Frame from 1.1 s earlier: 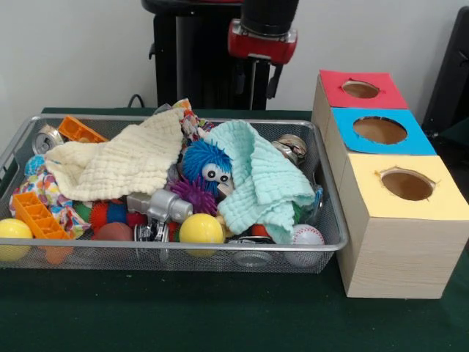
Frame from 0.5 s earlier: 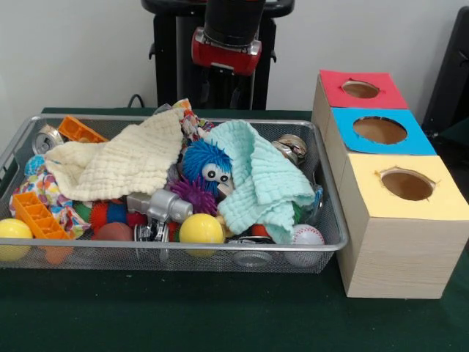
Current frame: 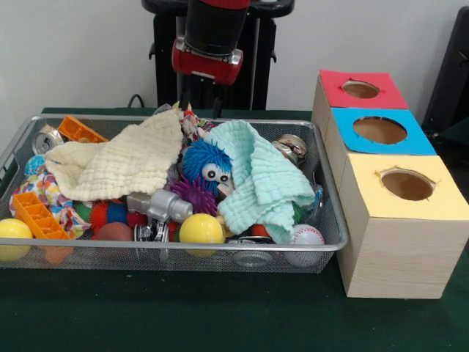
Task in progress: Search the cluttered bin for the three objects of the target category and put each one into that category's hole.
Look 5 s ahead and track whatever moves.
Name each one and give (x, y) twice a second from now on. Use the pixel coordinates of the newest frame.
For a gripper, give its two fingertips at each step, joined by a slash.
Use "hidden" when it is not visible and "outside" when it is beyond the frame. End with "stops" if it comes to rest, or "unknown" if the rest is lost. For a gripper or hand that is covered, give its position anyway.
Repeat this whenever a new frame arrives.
cream cloth: (122, 160) (121, 160) (117, 164) (110, 169) (108, 171) (112, 168) (119, 153) (113, 126) (91, 108) (75, 109) (74, 121)
colorful polka-dot cloth: (174, 128) (174, 128) (171, 133) (169, 141) (170, 142) (175, 141) (178, 129) (169, 102) (149, 83) (134, 84) (136, 96)
crumpled snack wrapper: (195, 128) (195, 128) (194, 128) (192, 128) (194, 127) (200, 122) (212, 119) (217, 119) stops
gripper: (207, 115)/(183, 110) (168, 125)/(143, 118) (127, 149)/(103, 142) (132, 171)/(108, 164) (126, 170)/(126, 170) (134, 164)/(134, 164) (130, 133)/(130, 133) (117, 99)/(117, 99) (88, 72)/(88, 72) (72, 73)/(72, 73) (83, 93)/(83, 93)

